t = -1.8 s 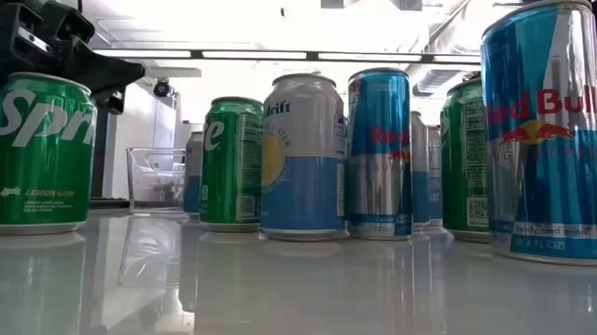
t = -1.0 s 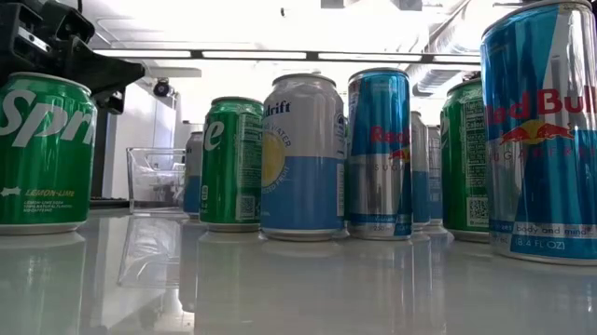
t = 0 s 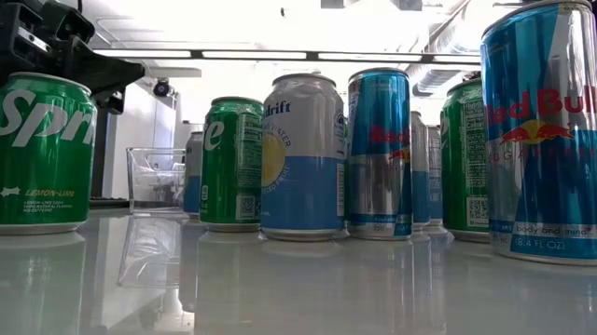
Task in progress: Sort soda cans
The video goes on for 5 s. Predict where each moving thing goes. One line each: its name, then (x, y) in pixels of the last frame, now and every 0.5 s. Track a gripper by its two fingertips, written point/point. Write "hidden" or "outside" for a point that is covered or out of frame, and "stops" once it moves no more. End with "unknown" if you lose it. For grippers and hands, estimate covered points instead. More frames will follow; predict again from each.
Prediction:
blue and silver Red Bull can: (548, 133) (548, 133) (548, 133) (548, 133) (548, 133) (548, 133) (548, 133) (548, 133) (549, 132) (580, 61) hidden
robot's left gripper: (144, 73)/(144, 73) (143, 39)/(143, 39) (144, 28)/(144, 28) (143, 36)/(143, 36) (148, 41)/(148, 41) (152, 56)/(152, 56) (155, 63)/(155, 63) stops
robot's right gripper: (486, 88)/(486, 88) outside outside outside outside/(509, 14) (580, 1)/(460, 58) (559, 73)/(454, 96) (580, 100)/(465, 115) (571, 104)/(482, 116) outside/(519, 14) outside

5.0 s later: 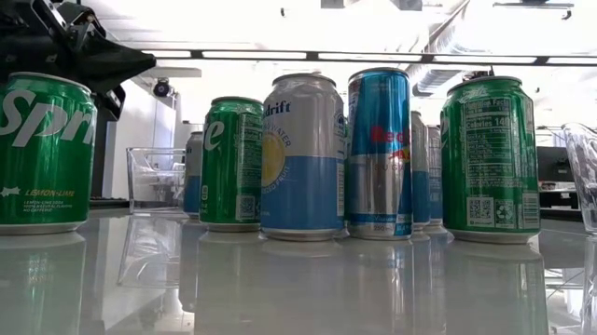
robot's left gripper: (155, 62)/(155, 62) (155, 54)/(155, 54) (156, 55)/(156, 55) (156, 56)/(156, 56) (156, 56)/(156, 56) (156, 56)/(156, 56) (156, 56)/(156, 56) (156, 56)/(156, 56) (156, 56)/(156, 56) (156, 56)/(156, 56) (166, 28)/(165, 24)
robot's right gripper: outside outside outside outside outside outside outside outside outside outside outside/(560, 12)

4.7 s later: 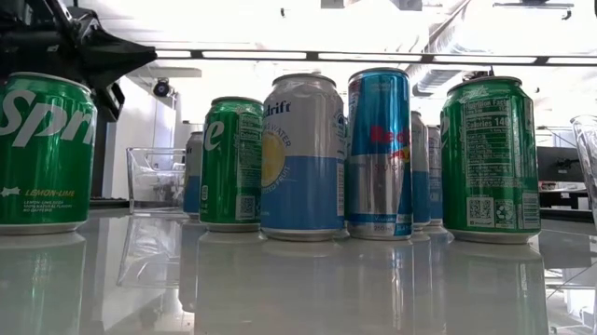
blue and silver Red Bull can: hidden hidden hidden (468, 105) (485, 116) (500, 126) (507, 126) (514, 126) (524, 123) (513, 126) (513, 126)
robot's left gripper: (157, 55)/(157, 55) (184, 5)/outside outside outside outside outside outside outside outside outside (190, 3)/outside
robot's right gripper: outside outside outside (362, 45)/(349, 85) (377, 88)/(357, 122) outside/(362, 49) outside outside outside outside outside/(416, 63)

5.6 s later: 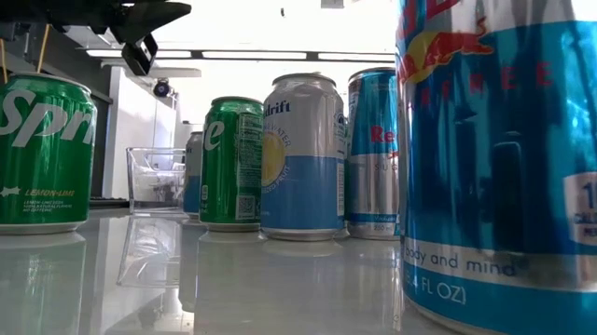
blue and silver Red Bull can: (515, 126) (507, 127) (500, 128) (502, 127) (514, 123) (531, 122) (552, 124) (560, 126) stops
robot's left gripper: (190, 7)/outside (190, 7)/outside (190, 10)/outside (188, 21)/(184, 10) (189, 22)/(185, 11) (189, 23)/(186, 12) (189, 25)/(185, 15) (189, 28)/(185, 18) (189, 28)/(185, 18) (188, 33)/(184, 23) (188, 34)/(184, 24)
robot's right gripper: (425, 3)/(439, 94) outside/(409, 84) outside/(440, 60) outside/(422, 60) outside/(406, 51) outside/(408, 37) outside outside outside outside/(404, 1) outside/(424, 50)

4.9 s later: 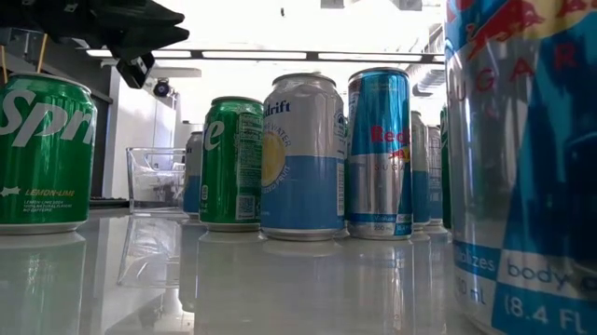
robot's right gripper: outside/(423, 44) outside/(443, 74) (587, 19)/(475, 89) outside outside outside outside outside outside outside outside

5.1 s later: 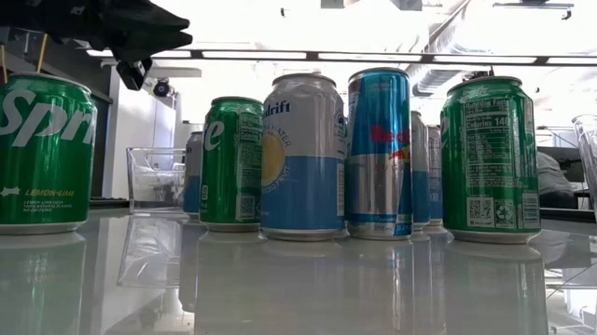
blue and silver Red Bull can: (379, 154) (379, 154) (379, 154) (379, 154) (379, 154) (379, 154) (379, 154) (380, 154) (382, 153) (449, 66) (499, 2)
robot's right gripper: outside outside outside outside/(489, 8) (369, 37)/(347, 59) (372, 50)/(334, 80) (381, 128)/(348, 142) (375, 128)/(353, 139) (371, 129)/(355, 138) outside/(370, 24) outside

